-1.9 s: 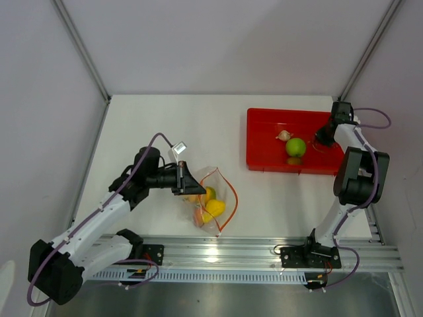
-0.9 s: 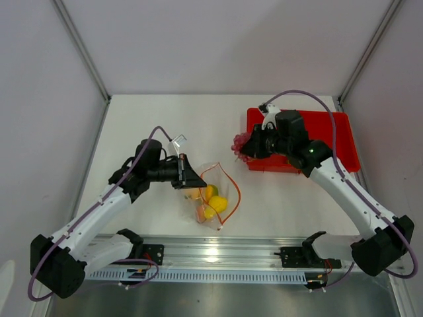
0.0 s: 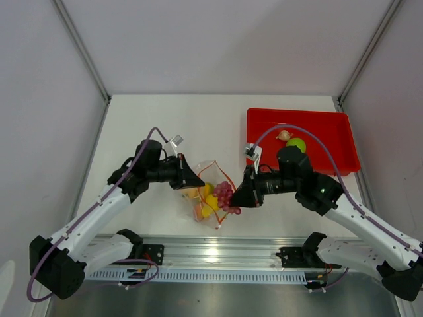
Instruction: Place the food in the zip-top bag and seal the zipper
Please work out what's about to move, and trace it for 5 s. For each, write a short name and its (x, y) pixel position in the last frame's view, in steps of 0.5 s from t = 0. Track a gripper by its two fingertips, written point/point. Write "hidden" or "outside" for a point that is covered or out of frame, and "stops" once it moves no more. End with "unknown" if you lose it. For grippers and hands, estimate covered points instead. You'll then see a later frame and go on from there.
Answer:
clear zip-top bag with orange zipper: (209, 195) (209, 195) (208, 196) (208, 197) (209, 198) (209, 200) (210, 202) (210, 205) stops
bunch of red grapes: (226, 197) (215, 196) (210, 194) (207, 194) (203, 196) (200, 198) (198, 200) stops
yellow lemon: (211, 205) (211, 207) (217, 205) (220, 205) (218, 207) (217, 209) (217, 211) (217, 214) stops
orange-green mango: (206, 191) (208, 190) hidden hidden hidden hidden (211, 199) stops
pink-orange peach: (200, 211) (202, 212) (205, 213) (206, 215) (204, 217) (203, 219) (202, 221) stops
pale orange fruit: (190, 192) (191, 192) (187, 195) (185, 198) (186, 198) (187, 199) (188, 200) stops
robot's left gripper: (204, 183)/(204, 183) (203, 183)/(203, 183) (204, 184)/(204, 184) (205, 186)/(205, 186) (205, 186)/(205, 186) (205, 187)/(205, 187) (205, 193)/(205, 193) (207, 196)/(207, 196) (208, 199)/(208, 199) stops
robot's right gripper: (227, 203)/(227, 202) (215, 201)/(216, 201) (213, 191)/(215, 190) (201, 190)/(212, 185) (206, 190)/(218, 183) (215, 186)/(227, 177) (248, 140)/(263, 142) (277, 120)/(297, 129) (288, 141)/(308, 150) (290, 154)/(310, 161) (287, 157)/(304, 163)

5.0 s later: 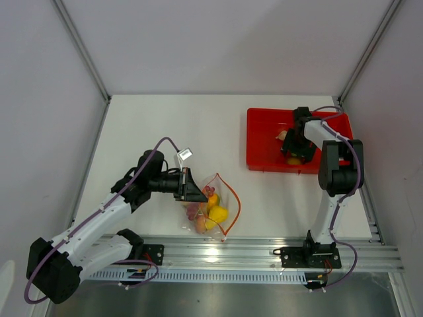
clear zip-top bag with orange zipper: (211, 207) (211, 207) (211, 207) (211, 206) (213, 201) (213, 197) (217, 197) (217, 196) (216, 197) (216, 198) (217, 200)
green apple: (295, 147) (295, 147) (298, 140) hidden (247, 153) (235, 177) (228, 185) (225, 187) (218, 191) (213, 193) (215, 195)
yellow lemon: (217, 215) (217, 215) (217, 215) (217, 215) (221, 210) (223, 207) stops
pink-orange peach: (202, 224) (202, 224) (202, 224) (203, 223) (205, 220) (208, 217) stops
pale orange fruit: (190, 203) (190, 203) (190, 203) (190, 202) (190, 197) (191, 194) (197, 193) (197, 193) (196, 193) (195, 194) (194, 196)
robot's left gripper: (208, 200)/(208, 200) (208, 200)/(208, 200) (208, 200)/(208, 200) (209, 197)/(209, 197) (212, 190)/(212, 190) (213, 185)/(213, 185) (212, 184)/(212, 184) (212, 183)/(212, 183) (211, 184)/(211, 184) (212, 184)/(212, 184) (209, 187)/(209, 187)
robot's right gripper: (286, 157)/(303, 163) (288, 155)/(303, 161) (292, 150)/(308, 155) (275, 141)/(292, 144) (242, 160)/(259, 157) (231, 197)/(243, 188) (225, 204)/(236, 195) (222, 204)/(233, 195) (220, 205)/(235, 194) (220, 196)/(235, 185) (224, 165)/(245, 158)

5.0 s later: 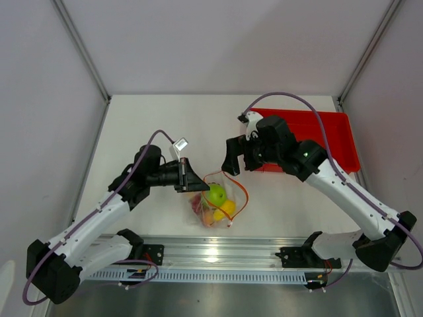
clear zip-top bag with orange zipper: (217, 200) (215, 199) (213, 198) (211, 200) (209, 201) (208, 200) (208, 199) (209, 199) (209, 198) (212, 190) (216, 184)
bunch of red grapes: (200, 201) (200, 201) (199, 200) (198, 201) (199, 201) (199, 200) (199, 200) (199, 200) (199, 199) (201, 192) (204, 185)
green apple: (215, 195) (214, 195) (212, 194) (209, 194) (206, 195) (206, 194) (206, 193) (206, 193) (208, 193) (212, 186) (215, 180)
garlic bulb: hidden (284, 135) (284, 135) (284, 135) (285, 136) (285, 136) (283, 136) (279, 135) (268, 128) (244, 145) (233, 165)
yellow lemon: (225, 209) (224, 209) (222, 209) (219, 210) (217, 211) (215, 211) (215, 211) (215, 210) (216, 210) (221, 200) (225, 193)
pink-orange peach: (209, 217) (207, 218) (206, 217) (203, 217) (201, 218) (200, 217) (200, 217) (200, 217) (201, 216) (206, 210) (211, 204)
pale orange fruit: (194, 196) (194, 196) (192, 195) (191, 195) (191, 197) (191, 195) (190, 195) (190, 194) (190, 192) (190, 186) (194, 180)
robot's left gripper: (210, 187)/(210, 187) (209, 188)/(209, 188) (207, 187)/(207, 187) (200, 190)/(200, 190) (195, 191)/(195, 191) (196, 189)/(196, 189) (197, 188)/(197, 188) (197, 188)/(197, 188) (201, 185)/(201, 185) (208, 175)/(208, 175) (212, 169)/(212, 169)
robot's right gripper: (223, 167)/(244, 159) (265, 129)/(286, 137) (277, 123)/(297, 134) (279, 119)/(296, 132) (277, 120)/(292, 132) (276, 125)/(292, 137) (278, 132)/(291, 140) (279, 133)/(285, 138) (264, 125)/(271, 130) (230, 140)/(237, 142) (226, 163)/(232, 162)

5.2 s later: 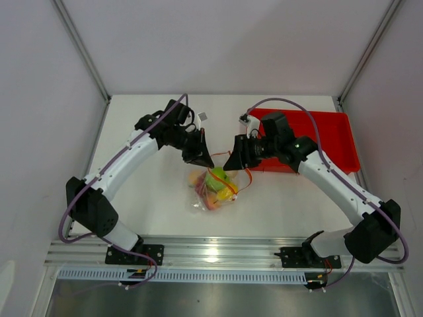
clear zip-top bag with orange zipper: (217, 182) (219, 181) (217, 182) (216, 187) (210, 191) (209, 192) (209, 192) (208, 192) (209, 192) (211, 189) (215, 185)
bunch of red grapes: (206, 184) (206, 182) (205, 183) (204, 186) (198, 190) (198, 190) (198, 190) (198, 190) (198, 190) (200, 188) (204, 185)
green apple: (216, 179) (217, 178) (216, 179) (212, 185) (206, 190) (205, 192) (205, 192) (205, 192) (206, 191) (209, 188) (214, 183)
garlic bulb: (232, 172) (240, 182) (238, 184) (235, 191) (228, 195) (227, 197) (226, 198) (226, 198) (227, 197) (232, 193) (238, 186)
brown kiwi: hidden hidden hidden (294, 160) (294, 160) (294, 160) (292, 160) (286, 159) (278, 153) (262, 146) (242, 155)
yellow lemon: (227, 191) (227, 189) (225, 191) (221, 196) (215, 201) (213, 203) (213, 203) (213, 203) (214, 202) (218, 199) (224, 194)
pink-orange peach: (212, 201) (213, 199) (212, 202) (209, 207) (204, 211) (202, 211) (202, 211) (202, 211) (203, 211) (206, 209) (211, 205)
pale orange fruit: (196, 178) (198, 176) (196, 179) (194, 184) (188, 189) (187, 190) (187, 191) (187, 191) (187, 190) (190, 185) (195, 181)
robot's left gripper: (213, 166)/(213, 166) (212, 165)/(212, 165) (210, 170)/(210, 170) (204, 178)/(204, 178) (197, 182)/(197, 182) (196, 184)/(196, 184) (196, 185)/(196, 185) (197, 187)/(197, 187) (198, 185)/(198, 185) (205, 179)/(205, 179) (211, 170)/(211, 170)
robot's right gripper: (225, 168)/(231, 167) (220, 176)/(236, 172) (220, 158)/(239, 154) (254, 123)/(276, 128) (286, 128)/(306, 138) (285, 152)/(306, 159) (282, 161)/(303, 167) (281, 160)/(294, 165) (274, 149)/(287, 154) (249, 140)/(262, 142) (234, 152)/(243, 150)

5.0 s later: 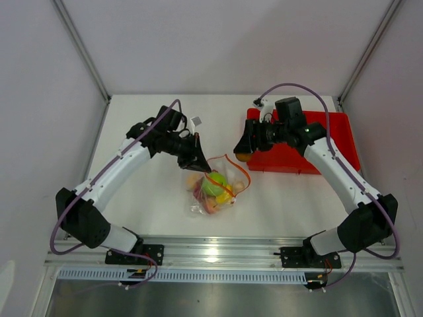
clear zip-top bag with orange zipper: (215, 185) (218, 182) (217, 182) (217, 183) (218, 182) (220, 179) (223, 175) stops
bunch of red grapes: (204, 186) (206, 184) (206, 184) (206, 185) (206, 183) (208, 180) (211, 177) (211, 177) (208, 178) (212, 183) (215, 190)
green apple: (214, 184) (217, 180) (216, 181) (216, 180) (217, 180) (219, 177) (222, 174) (222, 174) (220, 174) (221, 176) (216, 176)
garlic bulb: (238, 186) (241, 182) (241, 180) (241, 175) (242, 179) (243, 178) hidden hidden hidden hidden (233, 161)
brown kiwi: (243, 155) (234, 164) (226, 172) (231, 177) (233, 181) (235, 179) (238, 175) (239, 175) (236, 176) (235, 172) (227, 174)
yellow lemon: (224, 195) (227, 191) (228, 190) (229, 189) (228, 190) (230, 188) (232, 185) (233, 185) (231, 186) (234, 184) (234, 181)
pink-orange peach: (211, 205) (215, 202) (215, 202) (216, 201) (215, 201) (217, 198) (221, 195) (221, 195) (218, 195) (225, 195) (232, 195)
pale orange fruit: (194, 181) (198, 179) (196, 180) (194, 181) (197, 178) (199, 175) (202, 173) (202, 172) (199, 174) (202, 181) (206, 190)
robot's left gripper: (210, 171)/(210, 171) (212, 167)/(212, 167) (212, 168)/(212, 168) (212, 168)/(212, 168) (213, 166)/(213, 166) (215, 163)/(215, 163) (218, 159)/(218, 159) (218, 159)/(218, 159) (218, 159)/(218, 159) (216, 164)/(216, 164) (202, 171)/(210, 167)
robot's right gripper: (235, 150)/(246, 149) (225, 164)/(233, 159) (217, 172)/(224, 167) (215, 169)/(228, 161) (223, 162)/(241, 153) (237, 170)/(252, 164) (239, 181)/(249, 178) (237, 187)/(246, 186) (237, 185)/(240, 185) (242, 183)/(243, 183) (237, 171)/(238, 170)

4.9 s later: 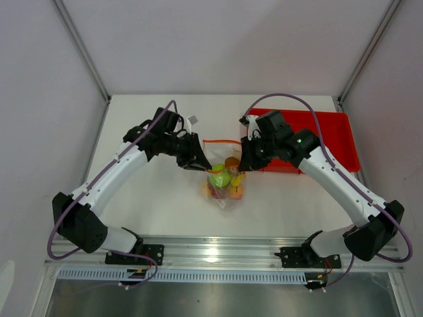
clear zip-top bag with orange zipper: (223, 174) (216, 178) (216, 178) (215, 177) (212, 181) (204, 171) (204, 177) (204, 180) (204, 180) (204, 182) (203, 193)
bunch of red grapes: (217, 189) (211, 193) (209, 192) (208, 192) (208, 191) (199, 182) (202, 186) (201, 186) (200, 185) (200, 187) (201, 203)
green apple: (220, 176) (210, 178) (211, 177) (212, 176) (211, 184) (203, 176) (206, 185) (205, 189) (204, 189) (205, 188) (203, 198)
garlic bulb: (237, 156) (225, 170) (226, 171) (226, 171) (221, 170) (212, 162) (210, 165) (209, 168) (209, 168) (212, 171) (213, 185)
brown kiwi: (232, 164) (219, 191) (219, 192) (220, 192) (225, 196) (219, 186) (223, 190) (223, 193) (221, 193) (222, 195) (216, 210)
yellow lemon: (237, 178) (229, 186) (229, 185) (228, 184) (225, 183) (217, 173) (217, 177) (216, 180) (216, 180) (220, 181) (220, 196)
orange-green mango: hidden hidden hidden hidden (210, 174) (199, 164) (200, 171) (201, 174) (200, 174) (202, 174) (204, 187)
pink-orange peach: (235, 192) (225, 202) (224, 203) (223, 202) hidden hidden hidden hidden hidden hidden (219, 218)
pale orange fruit: (208, 189) (203, 192) (202, 189) (200, 186) (198, 192) (186, 185) (189, 188) (189, 191) (189, 191) (191, 190) (188, 200)
robot's left gripper: (208, 169)/(211, 168) (191, 162)/(201, 159) (194, 158)/(201, 156) (200, 152)/(200, 152) (190, 164)/(190, 164) (188, 160)/(188, 160) (183, 190)/(183, 190) (181, 181)/(181, 181) (181, 182)/(181, 182) (174, 174)/(174, 174) (173, 168)/(173, 167)
robot's right gripper: (240, 169)/(241, 169) (232, 182)/(233, 181) (233, 181)/(233, 181) (234, 180)/(235, 179) (235, 174)/(236, 173) (229, 168)/(229, 167) (232, 174)/(233, 174) (226, 176)/(233, 169) (227, 180)/(230, 176) (231, 179)/(231, 178) (228, 198)/(228, 197)

